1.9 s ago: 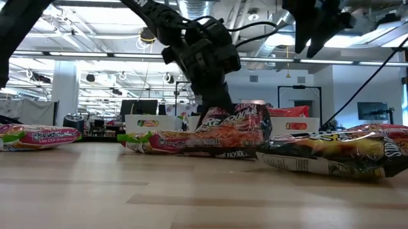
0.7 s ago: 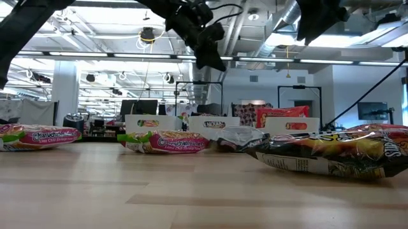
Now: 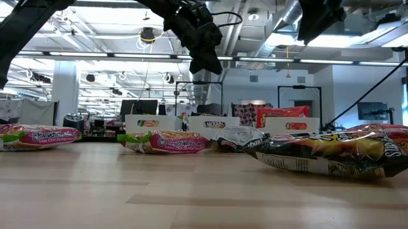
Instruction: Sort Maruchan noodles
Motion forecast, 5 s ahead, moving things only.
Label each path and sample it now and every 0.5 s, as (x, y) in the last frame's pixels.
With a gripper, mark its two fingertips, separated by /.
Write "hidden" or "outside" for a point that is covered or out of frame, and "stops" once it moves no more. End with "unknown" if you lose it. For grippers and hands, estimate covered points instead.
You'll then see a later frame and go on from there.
black and orange Maruchan Fire Noodle packet: (238, 140) (238, 140) (238, 140) (238, 140) (238, 140) (239, 140) (240, 140) (242, 140) (244, 139) (245, 132) (244, 110)
robot's left gripper: (220, 72)/(221, 69) (223, 73)/(226, 66) (217, 97)/(220, 95) (217, 117)/(219, 116) (225, 118)/(226, 122) (233, 112)/(234, 117) (231, 121)/(232, 125) (225, 144)/(227, 149) (227, 154)/(227, 154) (237, 119)/(237, 119) (238, 91)/(238, 91)
robot's right gripper: (298, 41)/(304, 45) (298, 41)/(304, 45) (300, 40)/(307, 46) (300, 42)/(307, 47) (299, 41)/(307, 46) (298, 41)/(306, 46) (298, 41)/(306, 46) (298, 41)/(306, 46) (298, 41)/(306, 46) (298, 33)/(306, 39) (299, 11)/(306, 20)

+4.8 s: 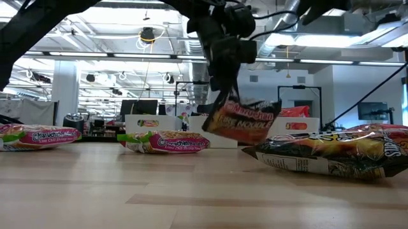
black and orange Maruchan Fire Noodle packet: (242, 120) (248, 95) (253, 67) (255, 51) (257, 46) (255, 43) (252, 40) (251, 42) (258, 47) (260, 54) (249, 56)
robot's left gripper: (237, 102)/(237, 102) (239, 79)/(239, 79) (246, 50)/(246, 50) (249, 33)/(249, 33) (250, 30)/(250, 30) (254, 26)/(254, 26) (258, 17)/(258, 17) (259, 19)/(259, 19) (258, 30)/(258, 23) (243, 35)/(244, 25) (219, 14)/(219, 5)
robot's right gripper: (296, 17)/(304, 25) outside/(308, 7) (308, 6)/(311, 14) (299, 3)/(294, 11) (290, 15)/(281, 21) (280, 27)/(272, 33) (274, 40)/(270, 41) (271, 45)/(270, 45) (276, 47)/(275, 47) (281, 51)/(281, 51) (266, 56)/(266, 56)

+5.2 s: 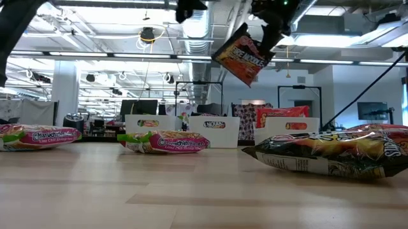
black and orange Maruchan Fire Noodle packet: (243, 55) (228, 33) (222, 47) (216, 61) (211, 76) (213, 95) (214, 114) stops
robot's left gripper: (206, 7)/outside outside outside outside outside outside outside outside stops
robot's right gripper: (259, 55)/(259, 55) (241, 38)/(241, 38) (238, 20)/(238, 20) (231, 37)/(232, 37) (225, 81)/(225, 81) (230, 102)/(230, 102) (228, 111)/(229, 111) (225, 108)/(227, 108) (219, 105)/(222, 105) (226, 113)/(228, 112) (229, 112)/(234, 111)

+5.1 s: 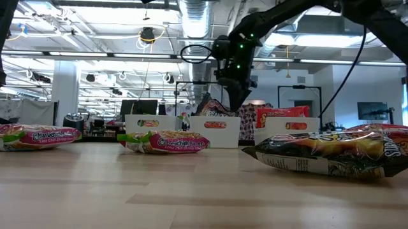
black and orange Maruchan Fire Noodle packet: (215, 116) (215, 116) (215, 116) (215, 117) (215, 118) (219, 120) (224, 123) (224, 125) (224, 126) stops
white bin with handle slot: (215, 132) (215, 132) (215, 132) (215, 132) (215, 132) (219, 132) (223, 132) stops
robot's left gripper: outside outside outside outside (144, 11)/(145, 3) (144, 13)/(144, 5) (143, 14)/(144, 6) (141, 15)/(142, 7) (141, 15)/(142, 7) (142, 15)/(142, 7) (137, 20)/(137, 13)
robot's right gripper: (231, 111)/(236, 110) (214, 82)/(218, 84) (189, 84)/(193, 87) (185, 103)/(190, 104) (188, 110)/(194, 111) (198, 121)/(206, 121) (199, 125)/(207, 126) (192, 110)/(200, 113) (213, 104)/(221, 104) (209, 120)/(217, 120) (204, 111)/(213, 112)

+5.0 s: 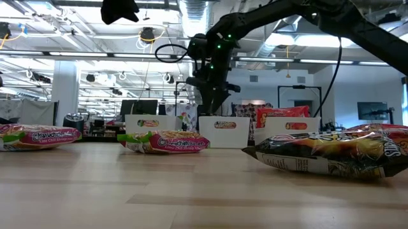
robot's left gripper: (137, 20)/(138, 12) (133, 22)/(134, 15) (133, 23)/(133, 15) (133, 23)/(133, 15) (133, 24)/(134, 17) (133, 25)/(134, 18) (132, 26)/(133, 20) (117, 38)/(117, 32) (92, 57)/(95, 51) (62, 83)/(72, 79) (42, 103)/(55, 100)
robot's right gripper: (204, 112)/(213, 113) (213, 94)/(220, 96) (216, 108)/(224, 110) (220, 123)/(228, 124) (215, 127)/(224, 128) (213, 126)/(222, 127) (210, 98)/(219, 101) (209, 75)/(217, 80) (229, 73)/(238, 80) (245, 72)/(250, 78) (245, 72)/(247, 78)

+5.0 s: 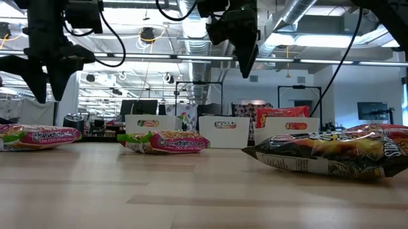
pink and green Maruchan Lime Chili Shrimp packet: (34, 137) (34, 137) (34, 137) (33, 138) (32, 139) (46, 129) (79, 103) (106, 91) (125, 92) (144, 94) (153, 105)
robot's left gripper: (42, 103)/(56, 101) (45, 111)/(58, 110) (41, 118)/(51, 117) (36, 134)/(46, 137) (40, 140)/(42, 141) (60, 125)/(60, 125) (89, 93)/(89, 93) (118, 73)/(118, 73) (143, 67)/(143, 67) (153, 77)/(153, 77) (156, 104)/(156, 104)
robot's right gripper: (245, 72)/(247, 78) (242, 72)/(244, 78) (240, 71)/(242, 77) (239, 70)/(240, 76) (236, 69)/(238, 76) (237, 70)/(238, 76) (238, 67)/(239, 73) (240, 50)/(247, 58) (231, 45)/(240, 54) (221, 42)/(230, 52) (221, 42)/(231, 52)

